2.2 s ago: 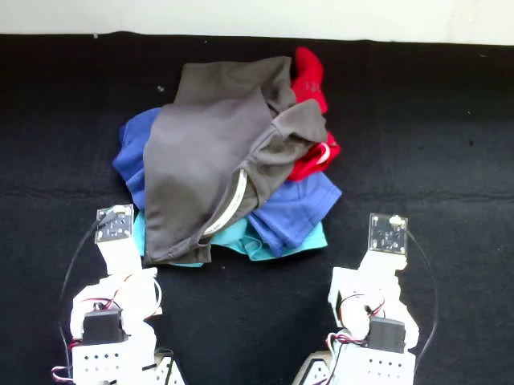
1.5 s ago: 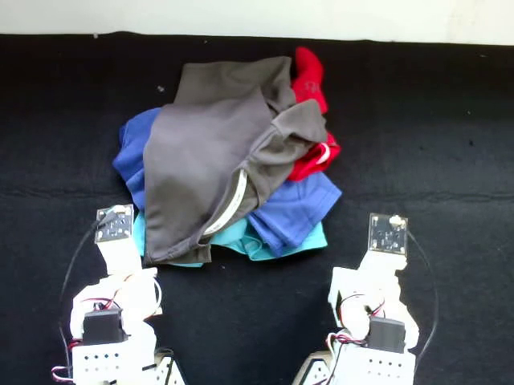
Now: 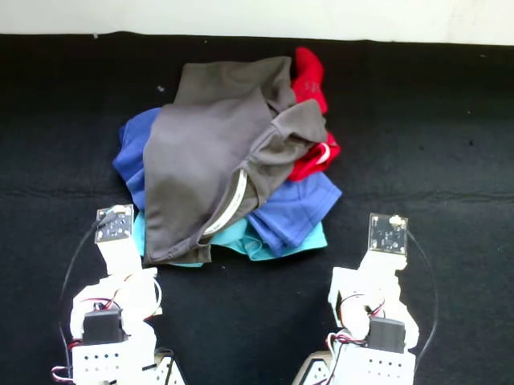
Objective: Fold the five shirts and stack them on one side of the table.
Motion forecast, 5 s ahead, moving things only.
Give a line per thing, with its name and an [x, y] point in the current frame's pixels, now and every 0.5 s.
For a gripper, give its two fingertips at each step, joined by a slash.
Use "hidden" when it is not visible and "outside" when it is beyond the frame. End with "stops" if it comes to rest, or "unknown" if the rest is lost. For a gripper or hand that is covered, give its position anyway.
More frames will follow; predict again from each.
gray shirt: [225, 152] [225, 152] [225, 152] [225, 152] [222, 150] [190, 148] [82, 156] [22, 172] stops
dark blue shirt: [227, 181] [227, 181] [227, 181] [227, 181] [219, 184] [176, 195] [42, 227] [7, 241] stops
red shirt: [292, 128] [292, 128] [292, 128] [292, 128] [286, 131] [254, 144] [157, 183] [122, 191] stops
left gripper: [138, 295]/[145, 297] [131, 252]/[140, 253] [134, 209]/[167, 210] [153, 174]/[204, 175] [193, 168]/[226, 173] [175, 163]/[183, 166] outside outside outside outside [138, 200]/[169, 204]

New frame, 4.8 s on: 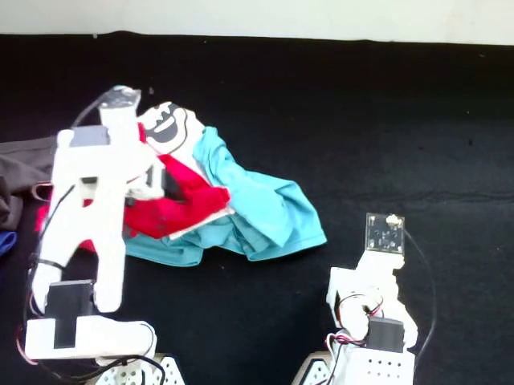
red shirt: [122, 191] [119, 192] [53, 188] [41, 184] [43, 184] [43, 184] [43, 184] [43, 184] hidden [43, 184] [43, 184]
white printed shirt: [175, 172] [175, 172] [175, 172] [175, 172] [175, 172] [175, 172] [175, 172] [154, 156] [76, 151] [50, 167] [50, 167]
turquoise printed shirt: [229, 212] [229, 212] [229, 212] [229, 212] [229, 212] [229, 212] [229, 212] [223, 205] [130, 197] [79, 228] [79, 229]
left gripper: [135, 189]/[181, 195] [142, 215]/[150, 217] outside outside outside [111, 170]/[154, 173] [162, 191]/[206, 195] [135, 175]/[143, 176] [11, 163]/[19, 160] outside outside
right gripper: [352, 297]/[345, 295] [352, 297]/[345, 295] [352, 297]/[345, 295] [352, 297]/[345, 295] [352, 297]/[345, 295] [352, 297]/[345, 295] [352, 297]/[345, 295] [352, 297]/[345, 295] [350, 294]/[343, 292] [350, 221]/[343, 220] [318, 213]/[310, 215]

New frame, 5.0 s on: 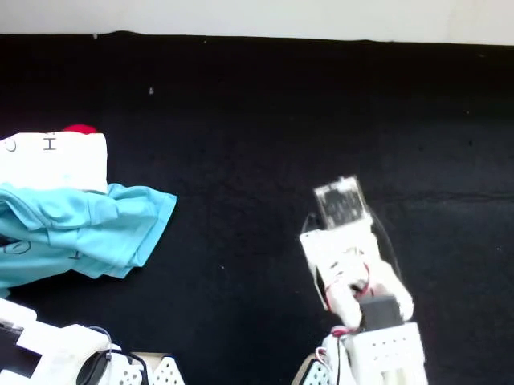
white printed shirt: [50, 167] [50, 167] [50, 167] [50, 167] [82, 178] [114, 189] [96, 191] [78, 194] [67, 195] stops
turquoise printed shirt: [79, 229] [79, 229] [79, 229] [79, 229] [173, 190] [268, 151] [310, 157] [352, 163] [376, 185] [382, 198] [384, 199]
left gripper: outside outside outside outside outside [92, 186]/[127, 184] [72, 190]/[98, 188] [52, 193]/[69, 191] [18, 183]/[37, 173] [30, 196]/[58, 184] [26, 209]/[52, 198]
right gripper: [318, 213]/[310, 215] [218, 192]/[198, 210] [148, 212]/[125, 236] [140, 215]/[134, 221] [255, 138]/[249, 142] [371, 61]/[364, 63] [407, 63]/[400, 64] [444, 66]/[437, 65] [472, 86]/[447, 82] [394, 105]/[357, 107] [277, 156]/[248, 174]

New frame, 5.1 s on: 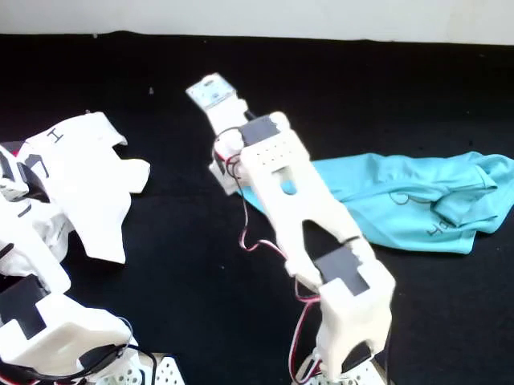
turquoise printed shirt: [384, 199] [384, 199] [383, 195] [350, 161] [270, 151] [265, 171] [270, 176] [272, 176] [272, 175] [274, 168] [280, 150]
left gripper: [24, 211]/[49, 201] [11, 220]/[36, 209] [20, 228]/[48, 219] [43, 238]/[72, 229] [58, 242]/[90, 234] [111, 223]/[143, 223] [186, 230]/[217, 243] [242, 243]/[270, 265] [263, 254]/[281, 270] [254, 236]/[260, 241] [202, 174]/[208, 178]
right gripper: [252, 168]/[226, 189] [242, 183]/[235, 187] [241, 159]/[235, 163] [235, 61]/[227, 64] [259, 9]/[251, 12] [314, 61]/[306, 63] [341, 80]/[334, 82] [358, 84]/[350, 86] [367, 85]/[359, 87] [380, 79]/[373, 81] [413, 63]/[405, 63]

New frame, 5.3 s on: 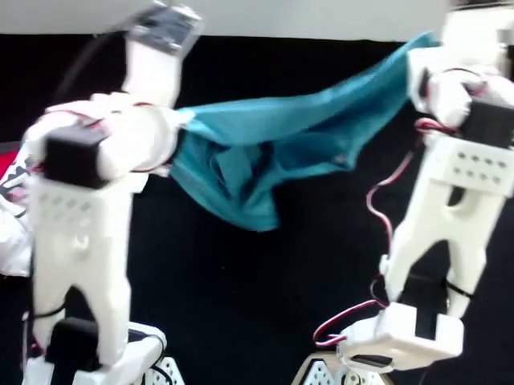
turquoise printed shirt: [283, 139] [271, 179] [255, 205] [251, 209] [251, 209] [246, 213] [239, 215] [237, 214] [250, 198] [272, 162] [285, 154]
left gripper: [170, 136]/[177, 140] [163, 170]/[170, 172] [163, 233]/[169, 235] [159, 263]/[165, 265] [159, 263]/[165, 265] [141, 254]/[147, 257] [123, 245]/[129, 247] [123, 245]/[129, 247] [114, 201]/[120, 203] [109, 141]/[116, 143] [80, 127]/[87, 130]
right gripper: [432, 53]/[425, 53] [390, 117]/[382, 117] [349, 207]/[342, 207] [353, 264]/[340, 266] [363, 250]/[336, 253] [355, 269]/[333, 274] [339, 280]/[332, 282] [338, 257]/[331, 259] [387, 184]/[380, 186] [441, 112]/[434, 113] [486, 84]/[478, 85]

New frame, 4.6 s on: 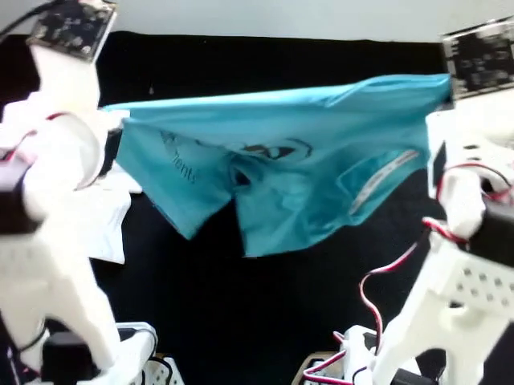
turquoise printed shirt: [277, 154] [288, 154] [329, 175] [307, 226] [299, 195] [291, 194] [292, 216] [294, 227] [295, 230] [295, 234] [294, 235]
left gripper: [108, 128]/[116, 131] [73, 127]/[80, 130] [84, 166]/[91, 168] [71, 197]/[78, 200] [131, 130]/[139, 132] [161, 116]/[167, 119] [153, 164]/[159, 166] [152, 199]/[159, 202] [156, 227]/[163, 229] [159, 246]/[168, 249] [156, 231]/[171, 239]
right gripper: [451, 98]/[444, 99] [495, 80]/[487, 82] [512, 106]/[507, 109] [512, 124]/[507, 126] [466, 83]/[459, 85] [414, 99]/[407, 99] [405, 148]/[398, 148] [403, 190]/[395, 189] [404, 228]/[397, 227] [408, 255]/[399, 253] [421, 241]/[403, 233]

